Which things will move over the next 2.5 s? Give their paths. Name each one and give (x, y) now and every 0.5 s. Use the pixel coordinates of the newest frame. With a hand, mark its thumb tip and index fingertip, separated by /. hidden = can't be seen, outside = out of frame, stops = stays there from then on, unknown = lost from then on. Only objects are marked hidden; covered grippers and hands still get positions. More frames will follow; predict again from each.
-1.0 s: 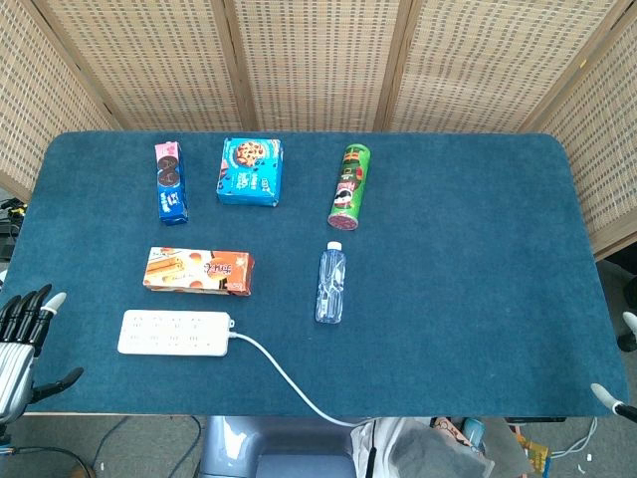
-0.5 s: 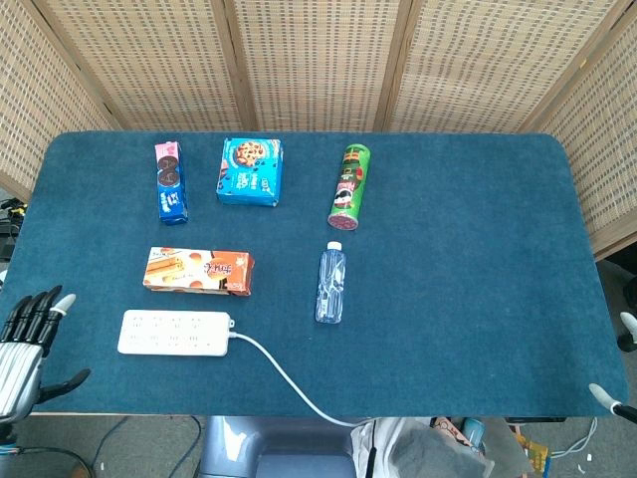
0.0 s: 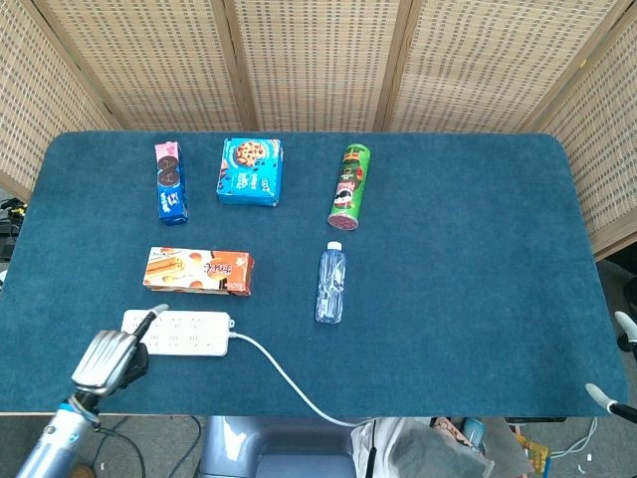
left robot hand: (145, 356)/(166, 307) (180, 358)/(200, 323) (185, 361)/(205, 329) (183, 358)/(203, 327) (174, 349)/(195, 315) (128, 338)/(143, 293)

